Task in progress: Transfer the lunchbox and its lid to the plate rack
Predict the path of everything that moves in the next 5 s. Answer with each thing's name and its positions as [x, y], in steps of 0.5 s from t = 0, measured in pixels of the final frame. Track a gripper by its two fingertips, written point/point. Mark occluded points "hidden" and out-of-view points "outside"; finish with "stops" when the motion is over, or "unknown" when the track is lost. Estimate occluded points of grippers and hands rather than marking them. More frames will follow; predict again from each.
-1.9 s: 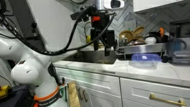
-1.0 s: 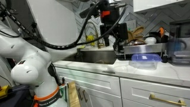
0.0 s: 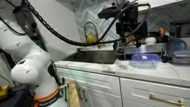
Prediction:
blue plastic lid: [146, 58] [146, 58] [146, 58] [146, 58] [146, 58] [147, 57] [147, 56] [147, 56] [145, 56] [141, 50] [138, 45]
gripper: [138, 47]/[124, 43] [147, 56]/[133, 49] [157, 60]/[143, 51] [156, 62]/[143, 52] [158, 64]/[146, 53] [162, 65]/[152, 56] [160, 61]/[158, 59] [160, 58]/[159, 57] [158, 54]/[157, 53] [153, 47]/[152, 45] [150, 43]/[149, 42]

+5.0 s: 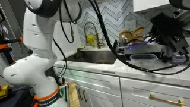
blue plastic lid: [138, 45] [133, 43] [123, 42] [115, 40] [110, 40] [111, 40] [111, 38] [113, 38] [115, 40] [115, 42] [116, 44]
gripper: [150, 43]/[149, 42] [146, 38]/[145, 37] [132, 33]/[131, 32] [120, 30]/[119, 30] [114, 32]/[113, 32] [115, 31]/[113, 31] [113, 29]/[112, 30] [113, 29]/[112, 29] [113, 30]/[112, 31] [115, 32]/[114, 33] [116, 35]/[115, 35]

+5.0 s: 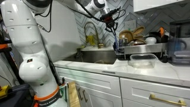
gripper: [116, 35]/[115, 35] [117, 36]/[113, 37] [119, 33]/[110, 37] [122, 28]/[113, 33] [125, 24]/[115, 29] [131, 27]/[120, 31] [141, 31]/[129, 33] [147, 34]/[133, 36] [158, 47]/[142, 45] [163, 59]/[146, 55] [160, 63]/[148, 59]

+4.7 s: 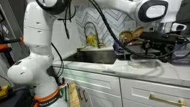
clear plastic lunchbox: [144, 61] [144, 61] [145, 59] [144, 52] [137, 40] [133, 33] [133, 34] [134, 34] [133, 32] [134, 29] [133, 31]
gripper: [162, 61]/[146, 56] [158, 64]/[151, 61] [158, 61]/[156, 60] [160, 52]/[158, 52] [152, 37]/[150, 37] [145, 30]/[143, 30] [145, 31]/[144, 31] [145, 31]/[143, 31] [142, 32]/[141, 32] [145, 29]/[144, 29] [141, 32]/[140, 32]

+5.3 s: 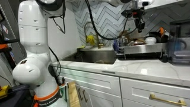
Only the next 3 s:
gripper: [141, 33]/[140, 33] [139, 35]/[139, 35] [139, 36]/[138, 35] [140, 36]/[136, 33] [141, 34]/[136, 31] [138, 29]/[133, 26] [137, 22]/[128, 21]

